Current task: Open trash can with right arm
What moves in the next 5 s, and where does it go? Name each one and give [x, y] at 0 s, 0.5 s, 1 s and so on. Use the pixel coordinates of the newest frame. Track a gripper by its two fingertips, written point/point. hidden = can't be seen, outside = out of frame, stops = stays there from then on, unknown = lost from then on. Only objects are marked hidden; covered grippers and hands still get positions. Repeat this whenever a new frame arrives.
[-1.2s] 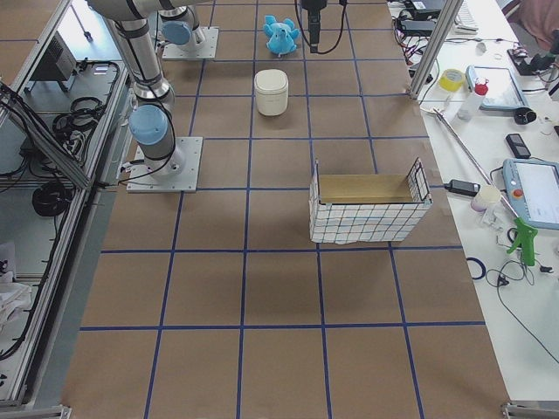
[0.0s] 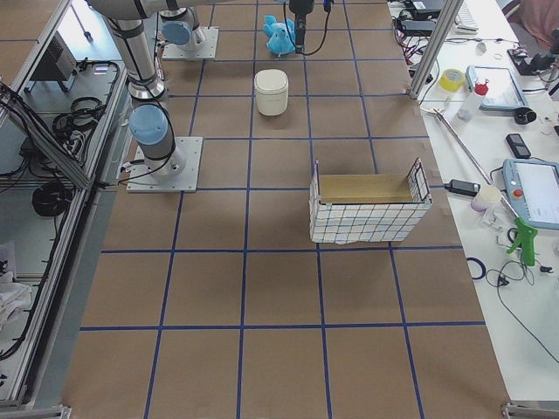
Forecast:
robot gripper: [300, 53]/[300, 51] [288, 67]/[288, 65] [278, 80]/[278, 78] [275, 83]/[275, 81] [273, 84]/[273, 82] [273, 85]/[273, 83] [276, 72]/[276, 70] [285, 59]/[285, 57] [297, 50]/[297, 49] [301, 52]/[301, 50] [303, 53]/[303, 51]

